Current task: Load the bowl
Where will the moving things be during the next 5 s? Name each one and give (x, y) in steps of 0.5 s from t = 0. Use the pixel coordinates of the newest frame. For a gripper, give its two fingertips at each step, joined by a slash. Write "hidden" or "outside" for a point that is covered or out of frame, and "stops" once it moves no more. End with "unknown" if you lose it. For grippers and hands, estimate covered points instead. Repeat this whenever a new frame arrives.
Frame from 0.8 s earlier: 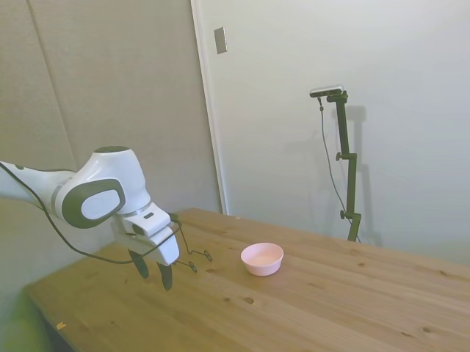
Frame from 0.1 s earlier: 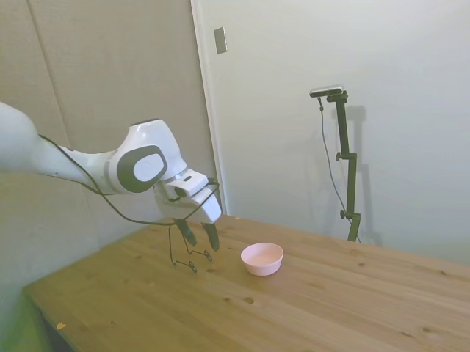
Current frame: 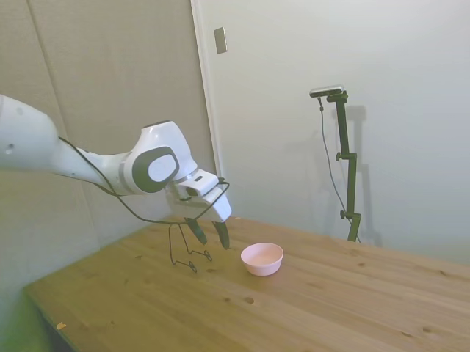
pink bowl: (262, 260) (262, 260) (263, 260) (265, 261) (270, 263) (261, 260) (219, 232) (198, 230) (189, 233) (187, 238) (187, 241)
gripper: (227, 246)/(207, 242) (252, 248)/(234, 242) (262, 257)/(244, 251) (265, 263)/(250, 257) (262, 263)/(255, 260) (257, 257)/(256, 256) (207, 223)/(207, 223) (185, 217)/(185, 217) (179, 220)/(179, 220) (175, 226)/(175, 226) (175, 228)/(175, 228)

